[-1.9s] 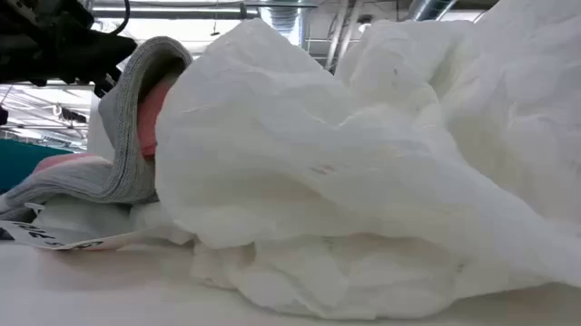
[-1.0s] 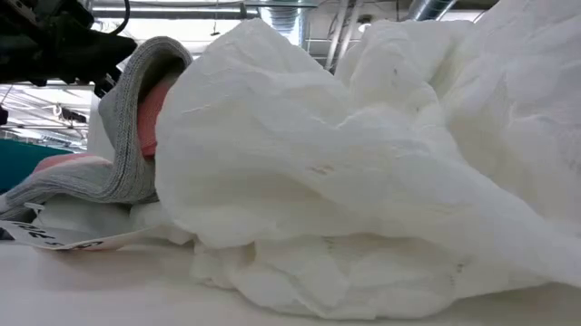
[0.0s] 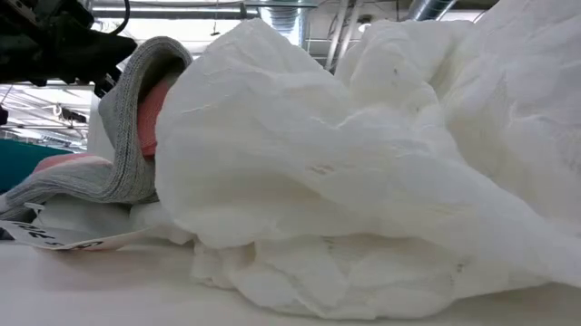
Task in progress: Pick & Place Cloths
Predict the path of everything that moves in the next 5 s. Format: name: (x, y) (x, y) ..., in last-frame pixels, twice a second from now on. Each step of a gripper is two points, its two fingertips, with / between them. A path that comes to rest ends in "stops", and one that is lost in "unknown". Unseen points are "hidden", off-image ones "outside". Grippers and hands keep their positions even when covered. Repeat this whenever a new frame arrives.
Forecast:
robot's right gripper: (463, 107)/(463, 107) (463, 107)/(463, 107) (463, 107)/(463, 107) (459, 85)/(459, 85) (446, 17)/(433, 39) (552, 67)/(505, 100) (556, 106)/(501, 113) (503, 128)/(462, 122) (450, 105)/(427, 100) (435, 104)/(414, 98) (437, 99)/(410, 97)

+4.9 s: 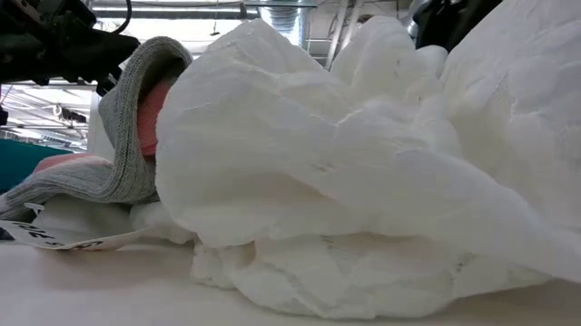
white crumpled cloth: (382, 167) (382, 167) (382, 167) (382, 167) (382, 167) (367, 153) (355, 125) (396, 82) (404, 69) (389, 74) (374, 80)
gray and pink sock: (113, 140) (113, 140) (113, 140) (113, 140) (113, 140) (115, 131) (120, 124) (130, 157) (134, 170) stops
robot's right gripper: (431, 98)/(407, 95) (423, 101)/(403, 101) (429, 102)/(406, 103) (418, 90)/(399, 96) (440, 93)/(418, 106) (428, 99)/(428, 99) outside outside outside outside outside

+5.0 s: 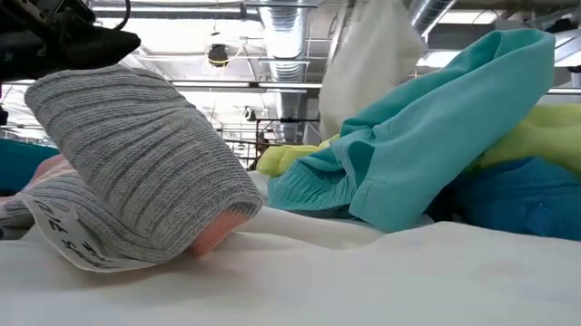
white crumpled cloth: (374, 80) (419, 71) (447, 65) hidden hidden hidden hidden hidden hidden hidden hidden
robot's left gripper: (137, 41)/(136, 41) (137, 40)/(136, 40) (137, 39)/(136, 39) (137, 38)/(136, 38) (137, 38)/(136, 38) (137, 38)/(136, 38) (137, 38)/(136, 38) (137, 38)/(136, 37) (137, 37)/(136, 36) outside outside
robot's right gripper: outside outside (414, 20)/(414, 20) (397, 56)/(397, 56) (428, 143)/(428, 143) (446, 184)/(446, 184) (453, 199)/(460, 197) (430, 103)/(446, 108) outside/(453, 14) outside outside

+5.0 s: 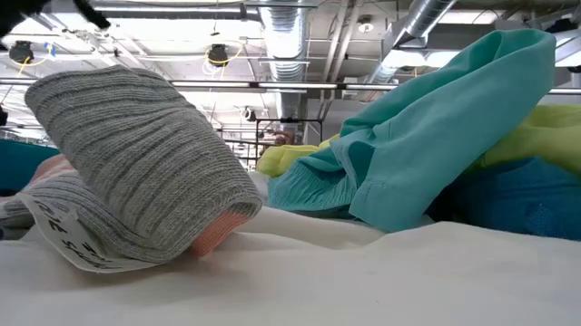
gray and pink sock: (134, 170) (134, 170) (134, 170) (134, 170) (134, 170) (143, 173) (156, 176) (165, 177) (165, 177) (177, 174) (225, 147)
robot's left gripper: outside outside outside (188, 21)/outside (187, 105)/(123, 72) (190, 165)/(126, 144) (228, 27)/(227, 26) outside (215, 61)/(183, 36) (209, 173)/(141, 158) (238, 106)/(237, 106)

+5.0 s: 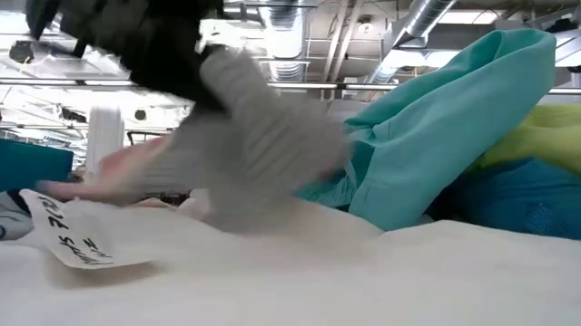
gray and pink sock: (225, 147) (167, 44) hidden hidden hidden hidden hidden hidden hidden hidden hidden
robot's left gripper: (238, 106)/(237, 106) outside outside outside outside outside outside outside (81, 46)/(17, 15) (200, 123)/(200, 130) (193, 186)/(193, 200)

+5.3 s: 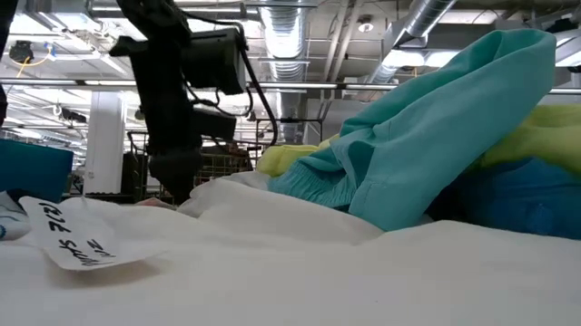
gray and pink sock: (169, 207) (172, 195) (172, 186) (163, 190) (160, 191) (160, 191) (160, 191) (160, 191) (163, 197) stops
robot's left gripper: (188, 198)/(190, 210) (170, 212)/(170, 212) (187, 134)/(187, 134) (190, 17)/(190, 17) (196, 62)/(197, 61) (217, 93)/(224, 80) (175, 140)/(194, 131) (166, 169)/(187, 164) (169, 182)/(192, 175) (178, 177)/(201, 170) (179, 182)/(203, 175)

